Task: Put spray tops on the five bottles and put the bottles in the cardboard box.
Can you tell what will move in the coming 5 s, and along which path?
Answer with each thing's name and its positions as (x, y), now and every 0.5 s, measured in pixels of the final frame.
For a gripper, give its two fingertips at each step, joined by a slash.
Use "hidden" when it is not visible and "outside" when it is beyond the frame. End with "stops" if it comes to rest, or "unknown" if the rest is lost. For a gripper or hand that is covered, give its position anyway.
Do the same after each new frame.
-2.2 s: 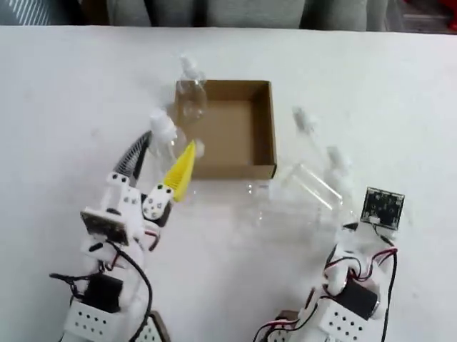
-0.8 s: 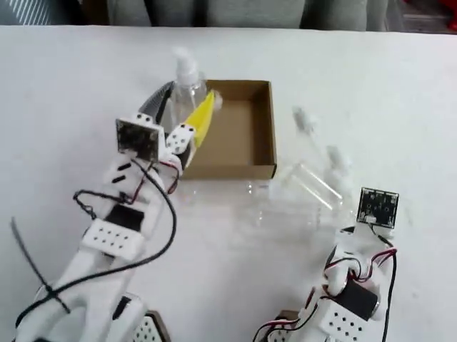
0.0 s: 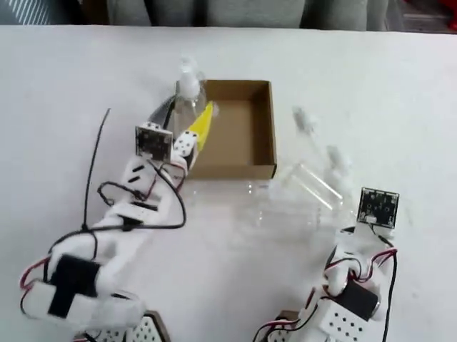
clear bottle with spray top: (191, 108) (192, 110) (193, 111) (193, 112) (193, 113) (193, 112) (191, 116) stops
left gripper: (176, 94)/(212, 101) (178, 95)/(213, 101) (179, 96)/(215, 101) (179, 96)/(215, 101) (180, 98)/(215, 102) (180, 98)/(215, 103) (179, 101)/(218, 109) (179, 102)/(223, 115) (178, 103)/(223, 117) (169, 103)/(190, 110) (153, 115)/(160, 117)

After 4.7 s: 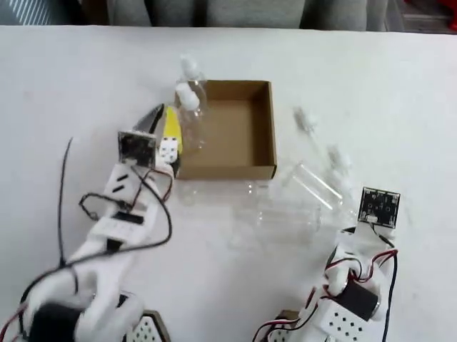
clear plastic bottle: (223, 192) (223, 192) (223, 192) (223, 192) (223, 192) (223, 192) (223, 196) (223, 205) (222, 210) stops
left gripper: (164, 103)/(169, 106) (147, 122)/(153, 124) (148, 140)/(156, 142) (174, 157)/(182, 160) (198, 172)/(204, 181) (222, 188)/(226, 202) (232, 191)/(234, 205) (229, 189)/(231, 214) (220, 188)/(221, 229) (216, 190)/(216, 251) (217, 188)/(220, 251)

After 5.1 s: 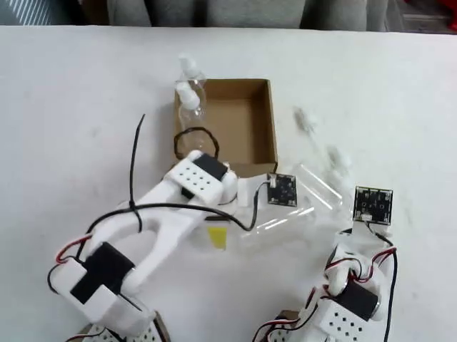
clear plastic bottle: (221, 211) (221, 211) (221, 211) (221, 205) (206, 199) (168, 186) (129, 173) (105, 162) (106, 163) (106, 166) (107, 167)
left gripper: (217, 187)/(221, 249) (219, 188)/(222, 251) (219, 187)/(226, 248) (219, 186)/(225, 234) (200, 180)/(211, 221) (153, 167)/(174, 188) (106, 154)/(137, 155) (75, 141)/(112, 130) (76, 143)/(112, 132) (81, 143)/(117, 137) (84, 143)/(122, 139)
right gripper: (343, 231)/(351, 230) (343, 231)/(351, 230) (343, 231)/(351, 230) (343, 231)/(351, 230) (343, 231)/(351, 230) (343, 231)/(351, 230) (343, 231)/(351, 230) (348, 225)/(356, 224) (381, 190)/(389, 190) (364, 147)/(374, 145) (328, 130)/(341, 122)

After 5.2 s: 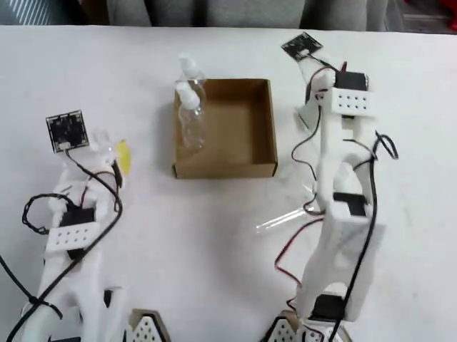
clear plastic bottle: (107, 167) (107, 167) (107, 167) (107, 167) (107, 167) (113, 156) (153, 154) (201, 180) (206, 189) (208, 194) (208, 194)
white spray top: (307, 125) hidden hidden hidden hidden hidden hidden hidden hidden (226, 64) (224, 82)
left gripper: (86, 143)/(124, 139) (86, 142)/(125, 139) (87, 142)/(126, 139) (87, 142)/(126, 139) (87, 142)/(126, 139) (94, 131)/(133, 129) (139, 128)/(181, 135) (194, 151)/(236, 169) (202, 160)/(238, 178) (207, 165)/(240, 183) (208, 165)/(240, 184)
right gripper: (311, 126)/(326, 115) (307, 127)/(320, 117) (303, 127)/(315, 119) (308, 117)/(320, 109) (370, 90)/(383, 87) (406, 85)/(422, 86) (377, 111)/(397, 111) (325, 103)/(351, 100) (252, 71)/(282, 65) (206, 60)/(238, 52) (205, 77)/(234, 70)

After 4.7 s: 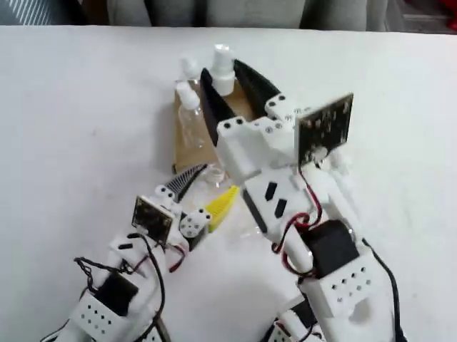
white spray top: (224, 73) (224, 88) (227, 119) (219, 137) (215, 150) (213, 156) (215, 157) (216, 158) (217, 159) (214, 159) (212, 159)
right gripper: (204, 68)/(234, 59) (206, 83)/(234, 77) (211, 116)/(237, 110) (204, 135)/(229, 128) (200, 148)/(224, 140) (202, 152)/(224, 143) (217, 137)/(234, 131) (232, 122)/(243, 118) (241, 111)/(248, 109) (234, 118)/(241, 117) (225, 120)/(232, 118)

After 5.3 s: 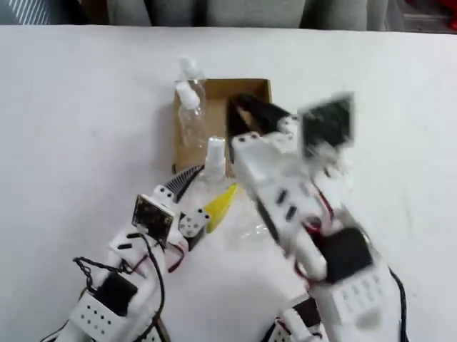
clear plastic bottle: (207, 194) (208, 196) (208, 195) (204, 191) (190, 174) (173, 156) (175, 135) (183, 108) (183, 111) (187, 119) (187, 125)
white spray top: (216, 160) (214, 162) (214, 165) (213, 162) (194, 147) (171, 131) (170, 112) (179, 83) (178, 85) (184, 95) (184, 100)
left gripper: (205, 165)/(238, 182) (207, 166)/(239, 185) (206, 165)/(239, 184) (202, 162)/(234, 180) (182, 146)/(220, 160) (158, 128)/(205, 138) (159, 111)/(206, 121) (168, 87)/(213, 95) (168, 90)/(209, 94) (175, 100)/(212, 103) (174, 106)/(210, 110)
right gripper: (231, 98)/(238, 94) (206, 130)/(214, 127) (207, 144)/(215, 141) (264, 149)/(273, 147) (294, 169)/(302, 169) (316, 189)/(322, 190) (318, 196)/(325, 198) (322, 199)/(328, 201) stops

